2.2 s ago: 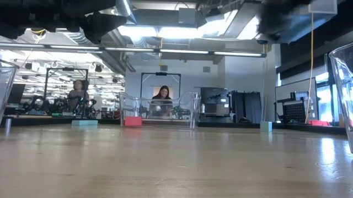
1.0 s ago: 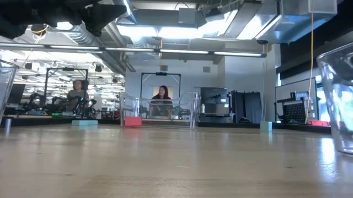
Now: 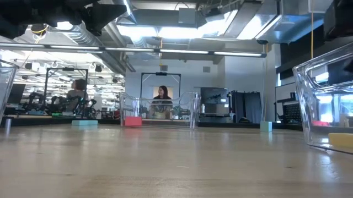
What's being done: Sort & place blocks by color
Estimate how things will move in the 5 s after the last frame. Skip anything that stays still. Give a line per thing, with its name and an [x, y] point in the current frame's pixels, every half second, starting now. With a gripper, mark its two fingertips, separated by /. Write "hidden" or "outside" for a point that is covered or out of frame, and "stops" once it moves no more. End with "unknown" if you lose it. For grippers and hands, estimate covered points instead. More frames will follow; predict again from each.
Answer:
robot's right gripper: outside outside outside outside outside [339, 130]/[339, 130] outside outside outside outside outside

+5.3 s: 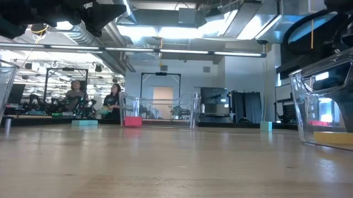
yellow block: [334, 138] [292, 87] [249, 37] [203, 9] [168, 12] [161, 10] [160, 12] [152, 12] [148, 11] [138, 9] [119, 10]
robot's left gripper: [126, 7]/outside [126, 7]/outside [126, 7]/outside [126, 6]/outside [148, 23]/[148, 7] [155, 10]/outside [162, 6]/outside [165, 7]/outside [163, 6]/outside [158, 5]/outside [127, 2]/outside
robot's right gripper: outside outside [296, 33]/[291, 39] [199, 12]/[198, 18] [164, 32]/[166, 36] [159, 18]/[162, 23] [159, 16]/[161, 22] [147, 16]/[150, 23] [146, 15]/[148, 22] [145, 21]/[152, 34] [166, 36]/[173, 44]

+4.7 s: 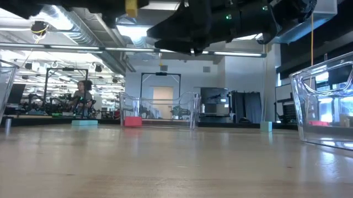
yellow block: [131, 7] [111, 11] [99, 14] hidden hidden hidden hidden hidden hidden hidden hidden
robot's left gripper: outside [116, 6]/outside outside outside outside outside [30, 23]/[5, 3] [133, 10]/outside [132, 14]/outside stops
robot's right gripper: [147, 34]/[155, 44] [193, 24]/[195, 35] outside/[222, 15] outside/[222, 16] outside/[222, 16] outside/[221, 18] outside/[221, 18] [228, 1]/[221, 20] [227, 4]/[221, 22] [223, 15]/[220, 32] [248, 103]/[266, 104]

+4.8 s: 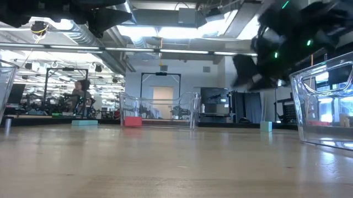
teal block: [266, 127] [266, 127] [268, 124] [270, 121] [267, 104] [258, 66] [250, 28] hidden hidden hidden hidden
robot's right gripper: [230, 85]/[245, 89] [254, 117]/[273, 117] [259, 127]/[279, 126] [263, 130]/[275, 128] [243, 105]/[252, 104] [208, 4]/[206, 14] [207, 1]/[205, 14] [312, 23]/[295, 40] outside outside/[351, 108] [288, 69]/[287, 65]

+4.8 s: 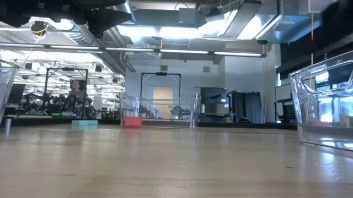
robot's left gripper: [132, 15]/[127, 0] [132, 14]/[127, 0] [132, 18]/[128, 6] [132, 18]/[128, 7] [122, 50]/[128, 45] [74, 101]/[88, 102] [74, 108]/[88, 109] [75, 120]/[88, 122] [75, 128]/[84, 129] [85, 119]/[91, 120] [104, 71]/[109, 69]
robot's right gripper: [317, 52]/[307, 57] [248, 83]/[249, 85] [213, 12]/[210, 33] [213, 15]/[209, 34] stops

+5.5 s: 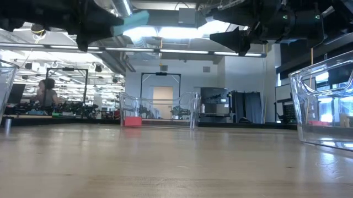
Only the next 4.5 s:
teal block: [130, 23] [149, 12] [159, 15] [169, 31] [168, 34] [174, 43] [198, 47] [233, 35] [343, 36] hidden
robot's left gripper: [123, 30]/[124, 23] [143, 19]/[143, 12] [148, 21]/[148, 15] [159, 39]/[160, 35] [159, 39]/[159, 34] [158, 41]/[159, 37] [136, 39]/[138, 33] [129, 10]/outside [129, 12]/outside [129, 6]/outside
robot's right gripper: [212, 17]/[209, 36] [214, 15]/[209, 34] [212, 14]/[207, 36] [188, 15]/[185, 37] [170, 26]/[170, 45] [170, 33]/[169, 39] [210, 54]/[210, 58] [238, 29]/[235, 36] outside outside

